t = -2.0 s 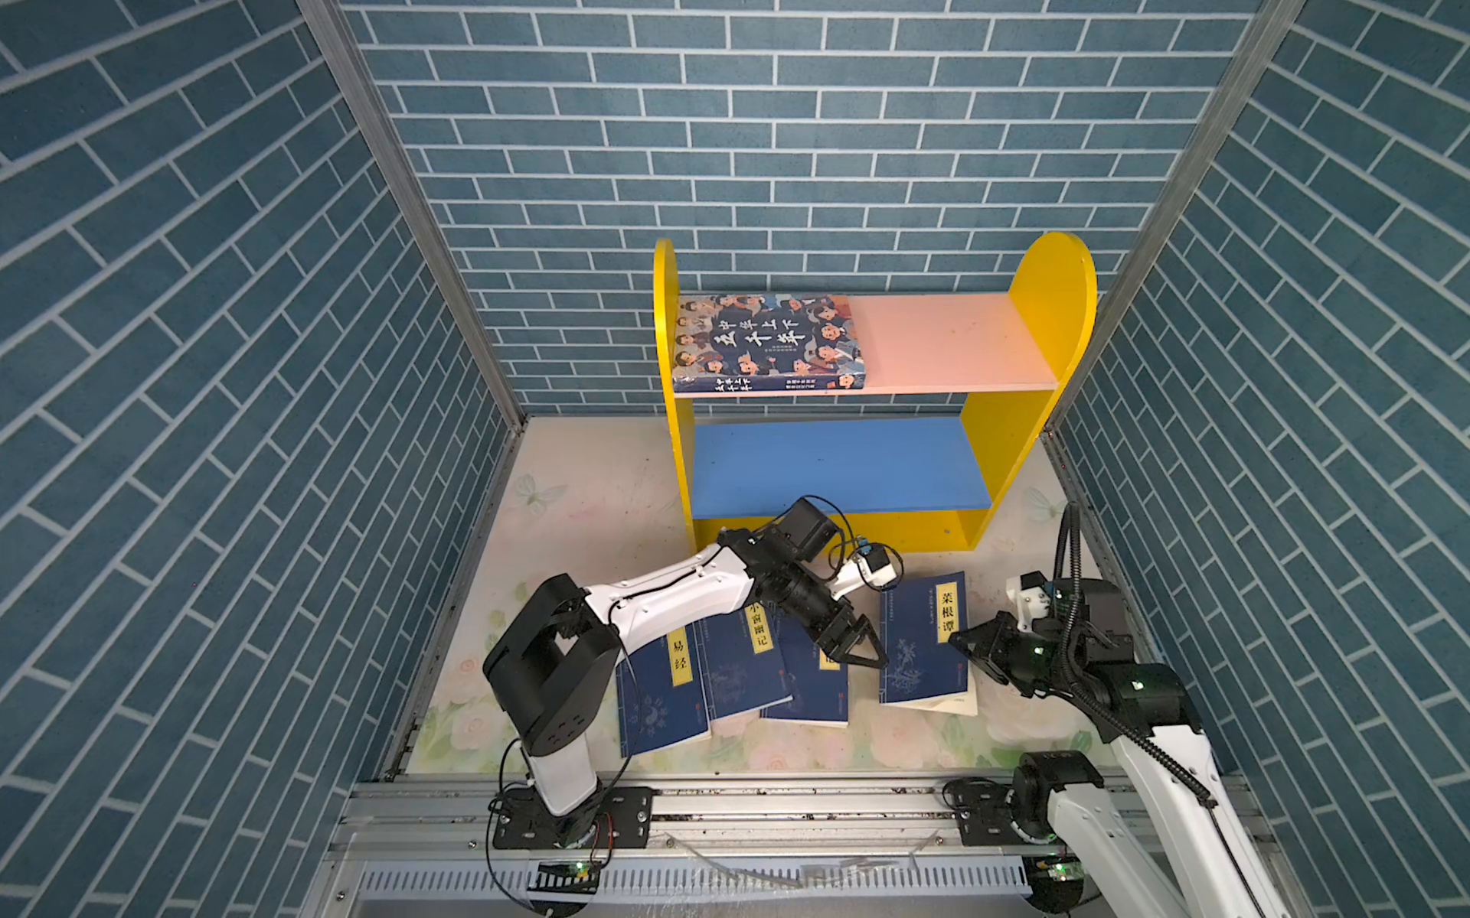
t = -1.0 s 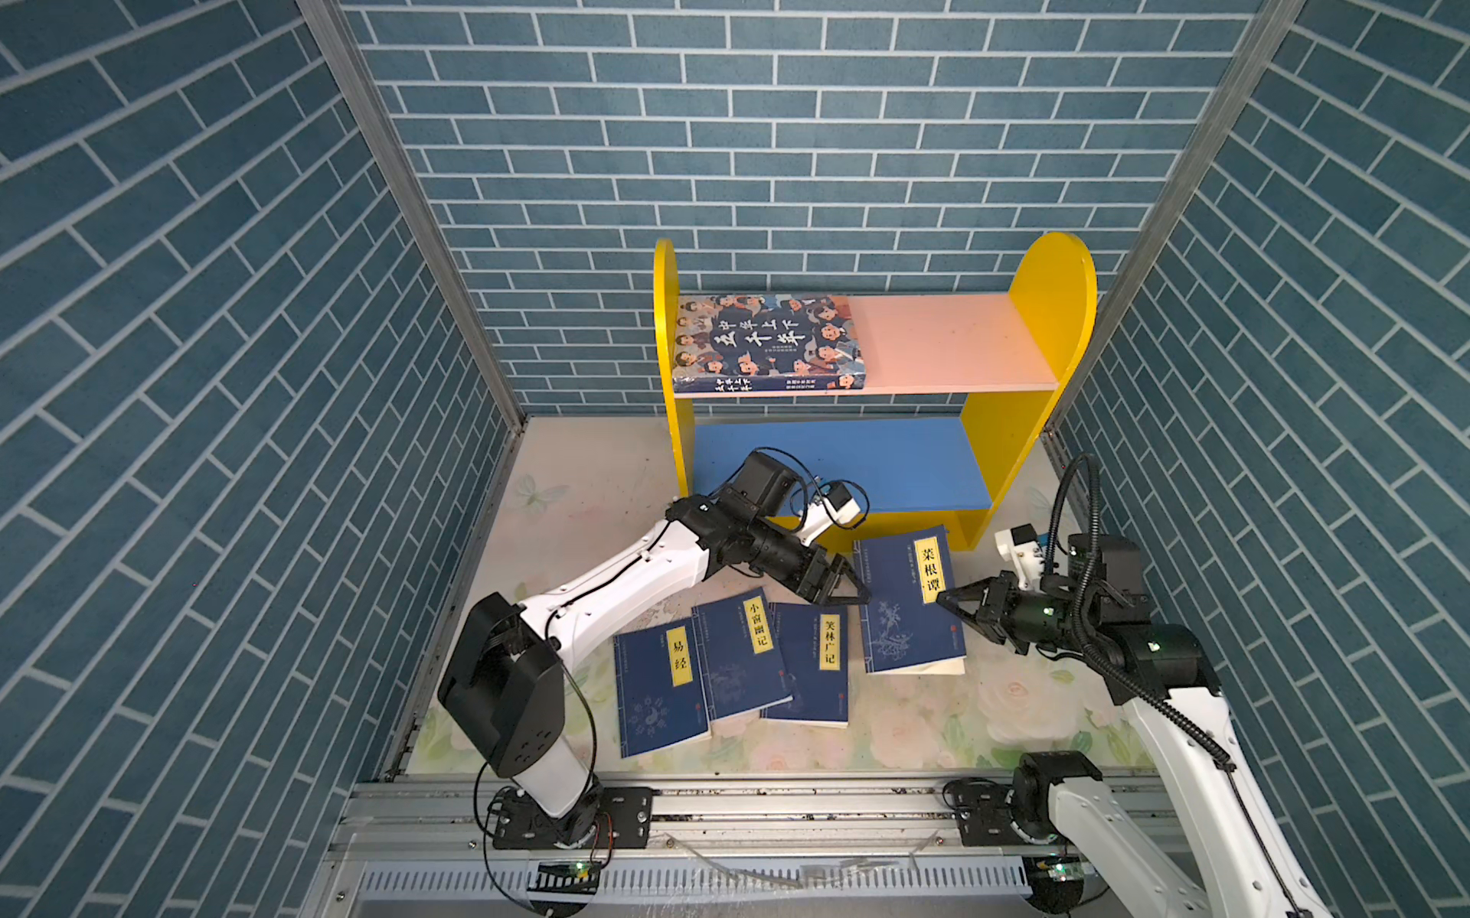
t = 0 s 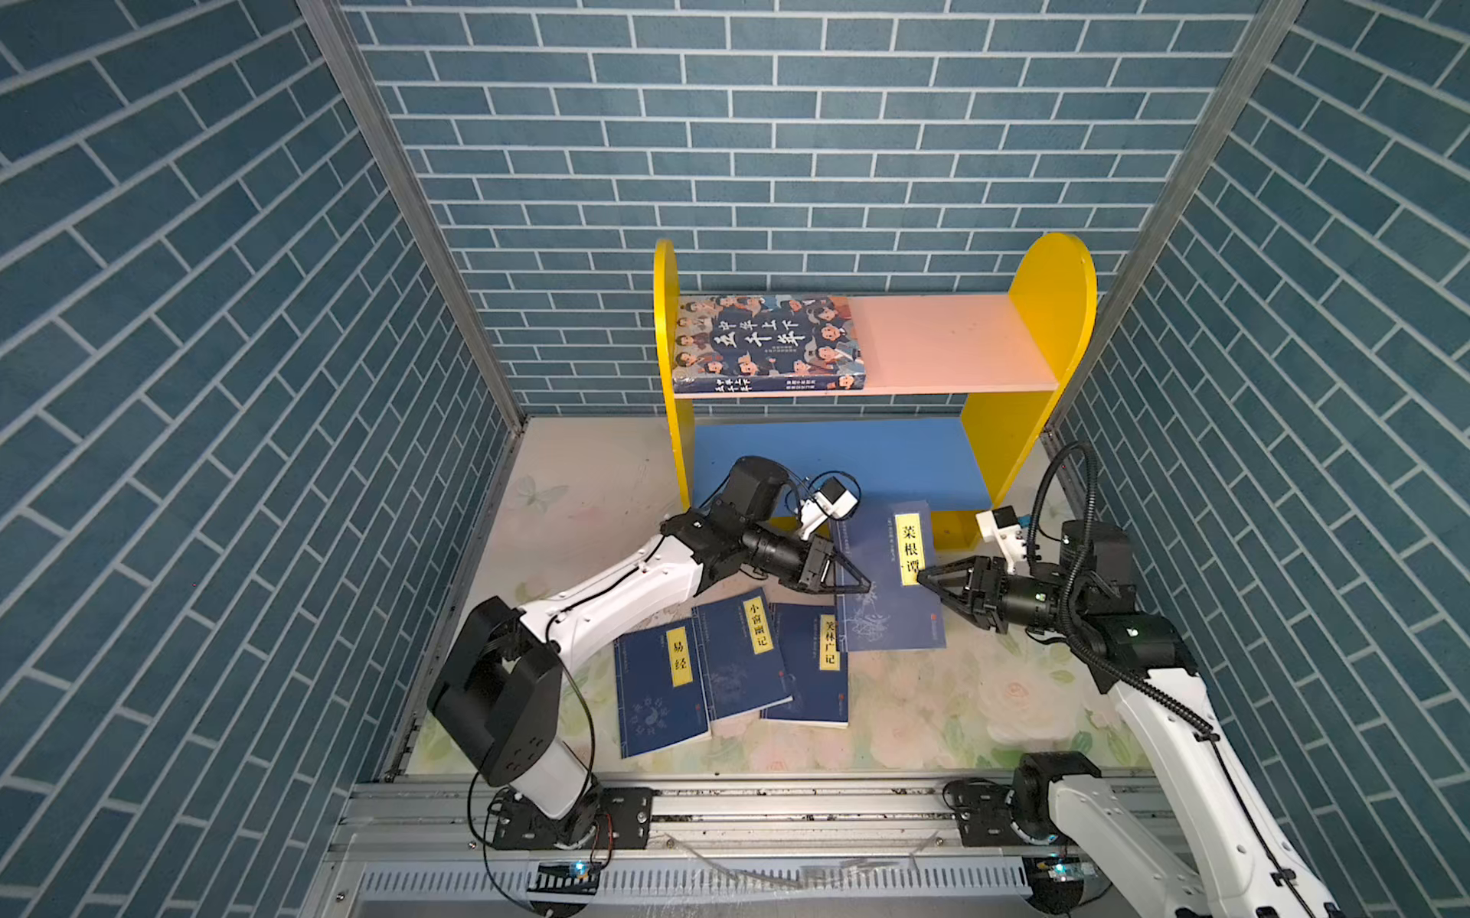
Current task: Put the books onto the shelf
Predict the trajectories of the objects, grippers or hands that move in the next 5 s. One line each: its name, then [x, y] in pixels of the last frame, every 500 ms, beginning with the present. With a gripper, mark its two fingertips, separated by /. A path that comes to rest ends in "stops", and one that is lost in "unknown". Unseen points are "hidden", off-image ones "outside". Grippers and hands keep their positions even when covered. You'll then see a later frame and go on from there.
blue book with three-character yellow label: [889, 576] [853, 556] [866, 560] [873, 567] [871, 566] [867, 565] [861, 553] [850, 537] [813, 576] [799, 569] [785, 562]
robot's left gripper: [865, 585]/[868, 585] [831, 568]/[833, 568] [846, 571]/[848, 571] [851, 575]/[852, 575] [850, 572]/[853, 571] [812, 564]/[833, 579] [752, 549]/[771, 595] [713, 528]/[744, 555] [749, 531]/[768, 530] stops
robot's right gripper: [919, 576]/[925, 586] [917, 568]/[927, 583] [900, 566]/[906, 578] [893, 576]/[899, 584] [893, 574]/[893, 575] [894, 577]/[894, 579] [886, 561]/[886, 563] [870, 546]/[871, 548] [839, 575]/[839, 576] [822, 579]/[822, 580] [824, 565]/[830, 573]

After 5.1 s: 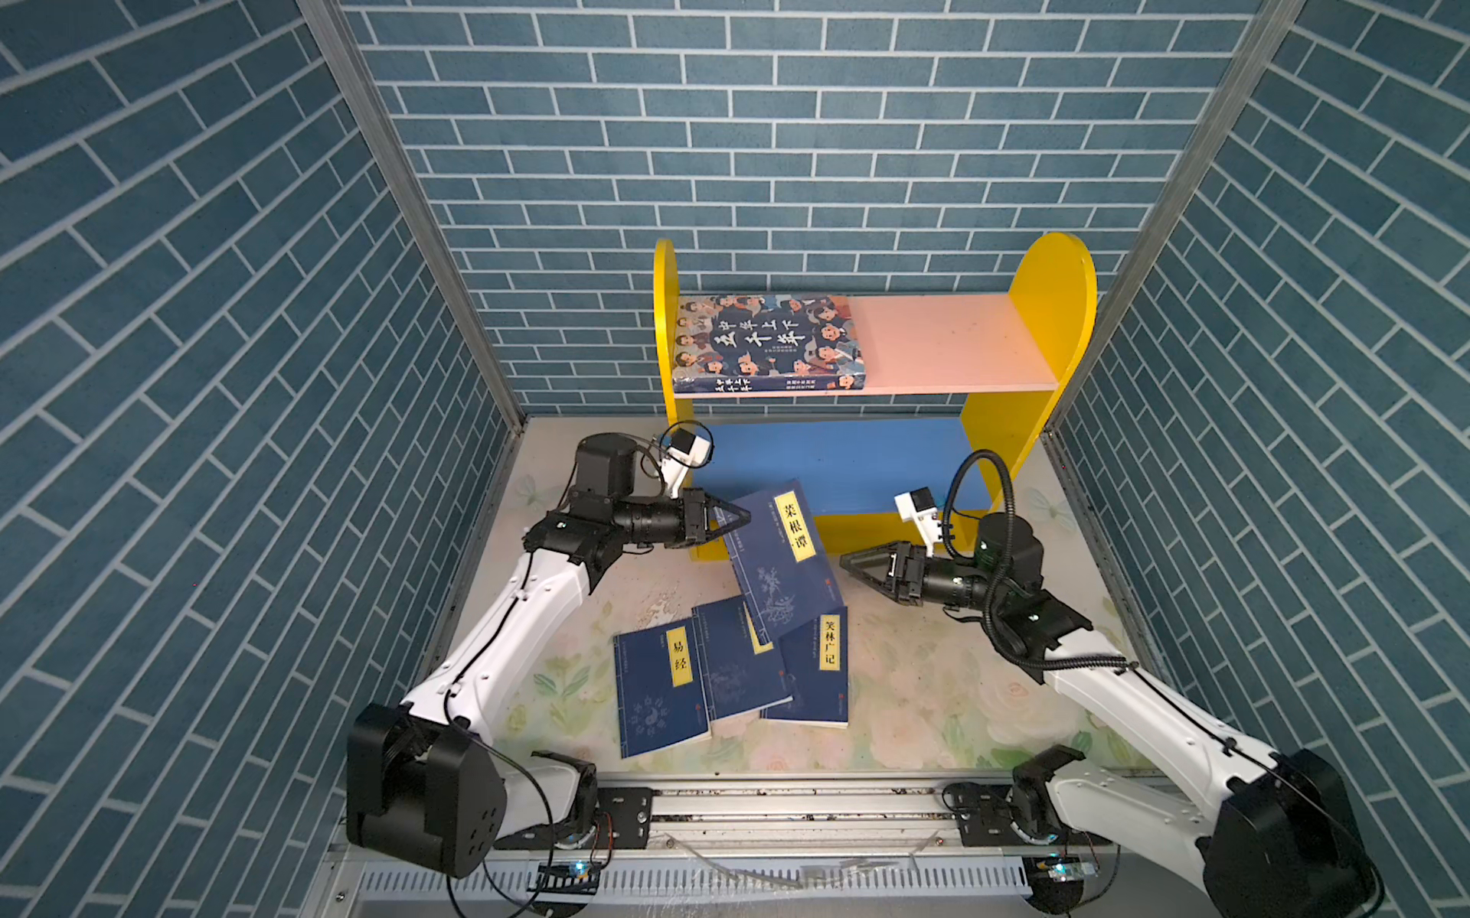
blue book with three-character yellow label: [781, 560] [779, 544] [782, 533] [785, 522] [786, 523] [790, 538] [788, 571] [781, 578] [779, 563] [777, 545] [778, 529]
robot's left gripper: [746, 517]/[749, 516] [736, 494]/[739, 493] [739, 487]/[741, 485] [740, 486]/[742, 484] [740, 487]/[742, 485] [711, 525]/[730, 511] [712, 546]/[727, 539] [741, 564]/[749, 558] [746, 540]/[747, 539] [741, 523]/[743, 522] [727, 527]/[738, 519]
robot's right gripper: [842, 560]/[849, 569] [851, 583]/[854, 598] [830, 590]/[832, 603] [810, 566]/[808, 578] [800, 553]/[799, 557] [816, 558]/[816, 560] [824, 587]/[824, 588] [818, 593]/[818, 594] [812, 581]/[813, 585] [815, 573]/[815, 576] [809, 564]/[809, 566]

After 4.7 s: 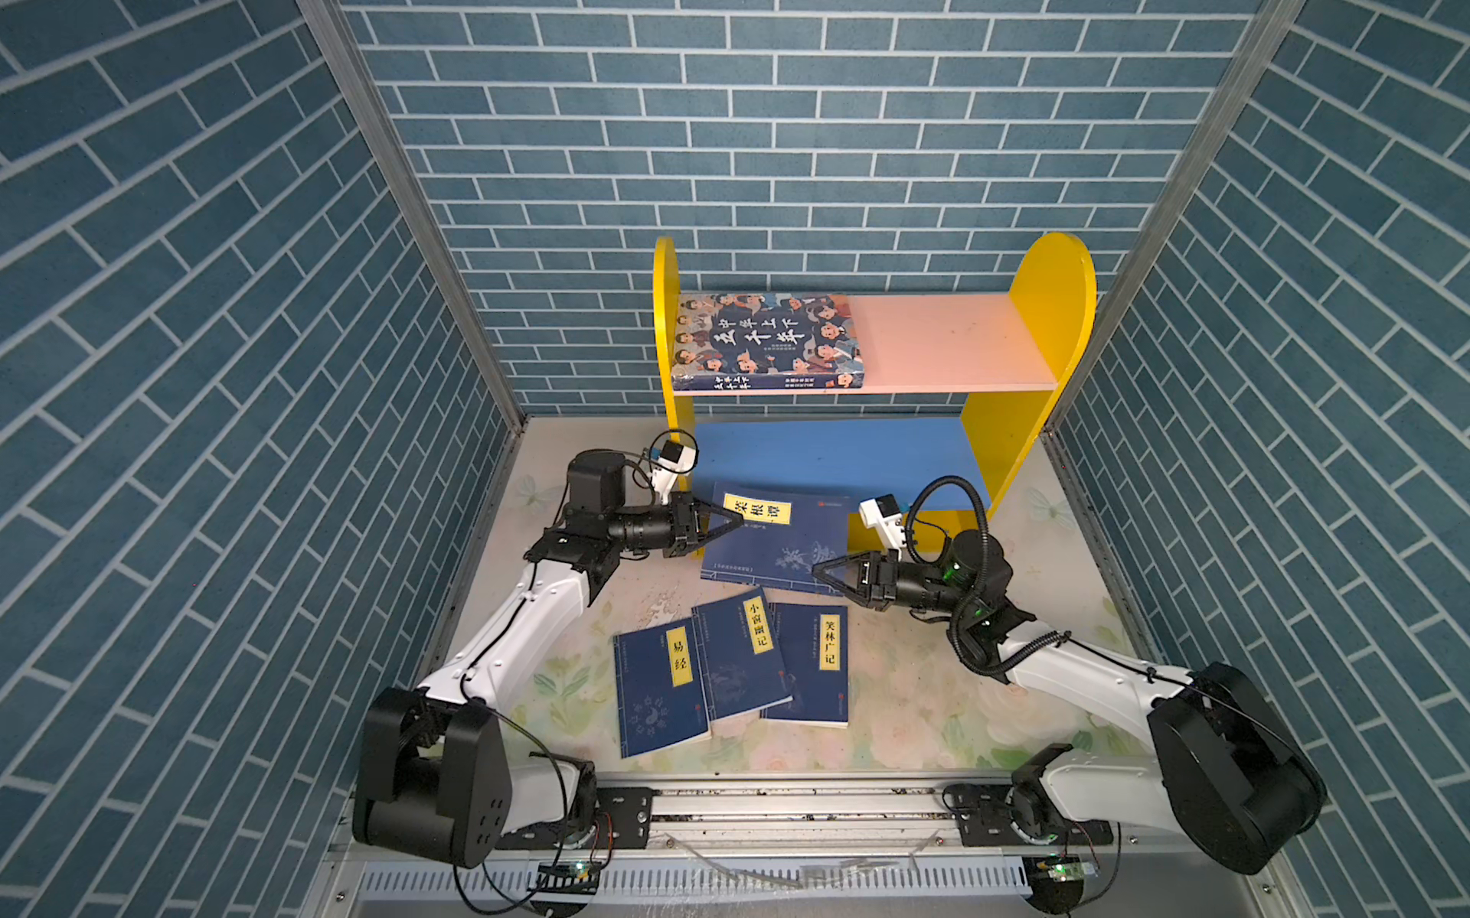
blue book with three-character yellow label: [776, 539] [779, 523] [782, 502] [772, 484] [765, 476] [766, 475] [767, 473] [767, 475] [767, 475] [758, 475] [754, 473]
robot's left gripper: [740, 521]/[742, 519] [714, 526]/[730, 514] [686, 524]/[713, 514] [681, 522]/[709, 516] [681, 521]/[709, 515] [680, 521]/[708, 515] [678, 521]/[707, 514] [678, 520]/[707, 515] [670, 520]/[703, 518] [645, 516]/[685, 523] [644, 526]/[682, 533]
robot's right gripper: [814, 570]/[814, 571] [814, 553]/[814, 554] [822, 527]/[822, 529] [806, 506]/[806, 508] [793, 488]/[794, 491] [790, 486]/[797, 497] [796, 476]/[811, 488] [809, 473]/[829, 484] [813, 476]/[829, 484] [800, 478]/[815, 486] [790, 475]/[809, 483]

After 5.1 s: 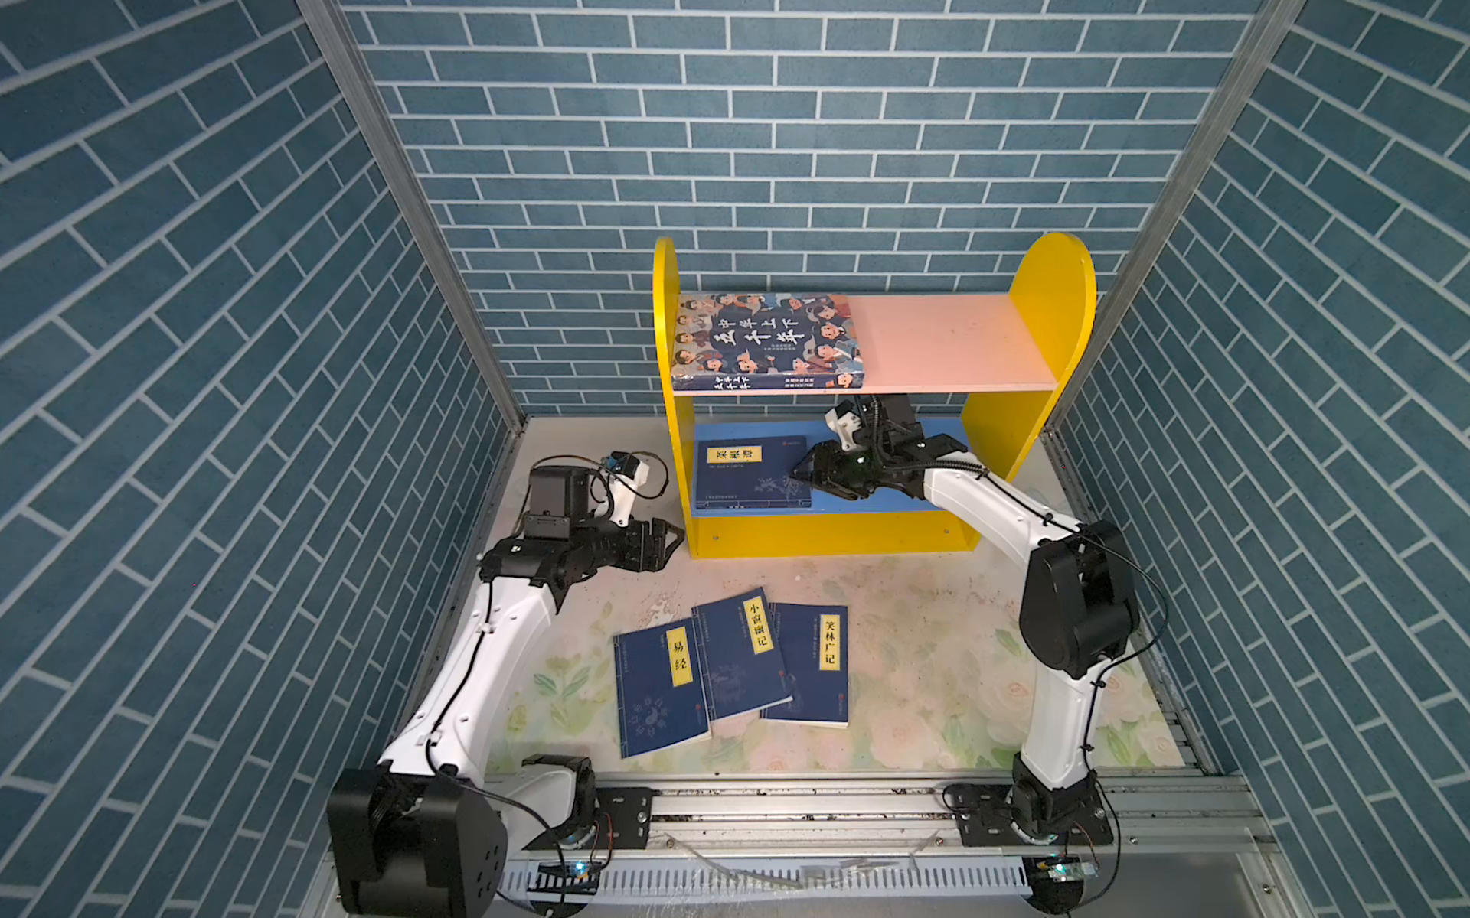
robot's left gripper: [644, 528]/[682, 535] [644, 530]/[682, 537] [644, 533]/[683, 540] [645, 532]/[683, 539] [645, 532]/[683, 539] [643, 536]/[682, 541] [650, 543]/[687, 545] [666, 576]/[699, 570] [687, 615]/[718, 603] [710, 643]/[742, 634] [728, 641]/[756, 633]
robot's right gripper: [791, 473]/[811, 482] [786, 459]/[807, 467] [782, 458]/[801, 466] [781, 459]/[799, 466] [778, 463]/[799, 470] [802, 478]/[827, 487] [838, 521]/[864, 529] [859, 597]/[882, 602] [804, 647]/[826, 652] [776, 640]/[797, 647] [763, 643]/[782, 649]

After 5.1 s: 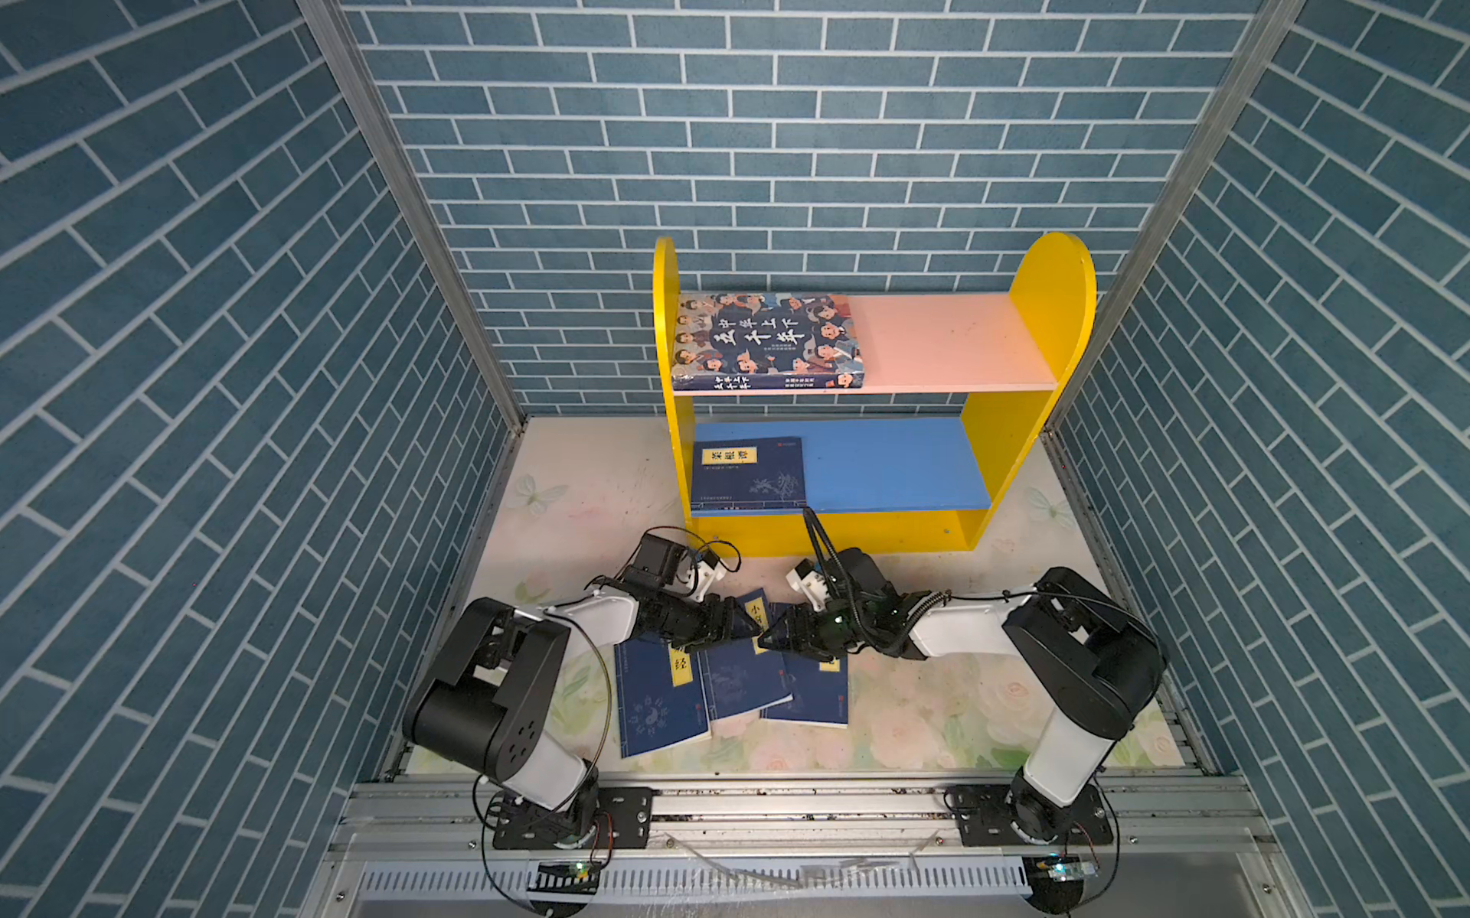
blue book with four-character yellow label: [742, 654] [737, 656] [752, 649] [770, 624] [780, 597] [773, 583] [766, 568] [764, 556] [767, 546] [769, 526] [770, 521]
robot's left gripper: [732, 640]/[759, 632] [732, 639]/[760, 631] [697, 571]/[727, 572] [685, 578]/[712, 574] [712, 582]/[728, 571] [754, 575]/[756, 573] [748, 561]/[750, 559] [747, 534]/[749, 532] [749, 529]/[750, 526] [750, 512]/[752, 509] [754, 506]/[755, 504]
robot's right gripper: [759, 644]/[778, 651] [764, 651]/[770, 654] [778, 647]/[781, 648] [806, 610]/[809, 610] [811, 592]/[812, 593] [802, 585]/[803, 586] [831, 566]/[844, 577] [834, 568]/[840, 585] [821, 577]/[824, 595] [819, 579]/[822, 597] [806, 568]/[806, 585]

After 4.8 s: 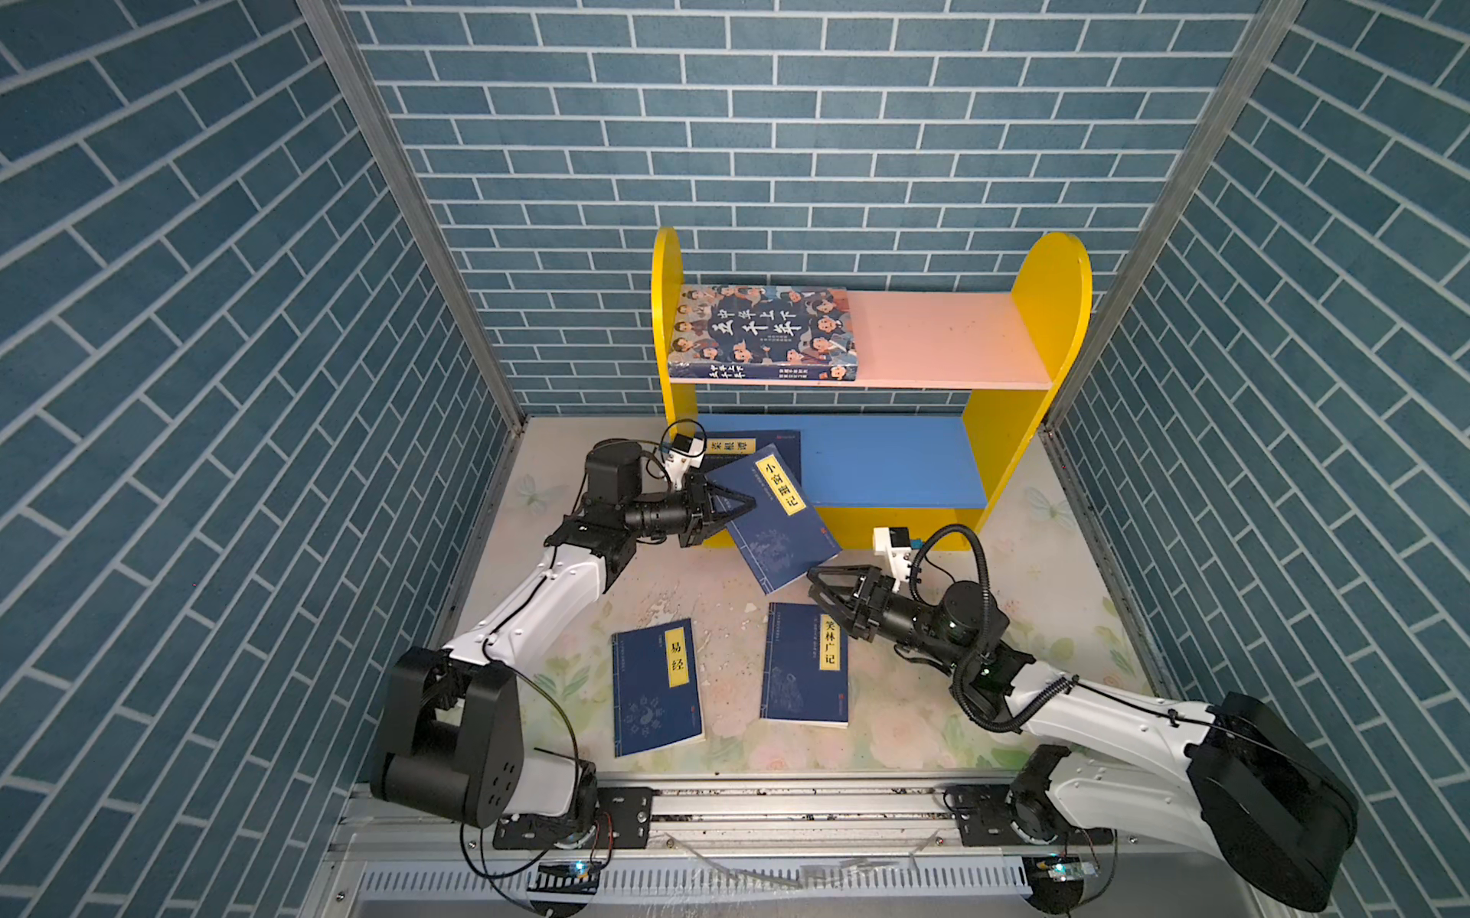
blue book with four-character yellow label: [769, 519] [772, 523] [774, 537] [785, 545] [788, 577] [784, 591] [779, 578] [774, 560] [771, 549] [777, 521] [788, 487]
robot's left gripper: [752, 505]/[754, 503] [756, 512]/[757, 509] [753, 523]/[754, 521] [717, 543]/[734, 529] [714, 569]/[729, 565] [725, 571]/[732, 565] [736, 573]/[737, 572] [735, 553]/[736, 552] [729, 541]/[731, 540] [681, 542]/[701, 530] [675, 539]/[698, 530]
robot's right gripper: [810, 572]/[810, 589] [799, 561]/[798, 577] [795, 560]/[794, 562] [801, 563]/[801, 564] [827, 588]/[828, 588] [827, 600]/[828, 600] [818, 589]/[818, 590] [817, 582]/[819, 586] [813, 558]/[813, 560] [824, 538]/[824, 540] [823, 489]/[822, 491]

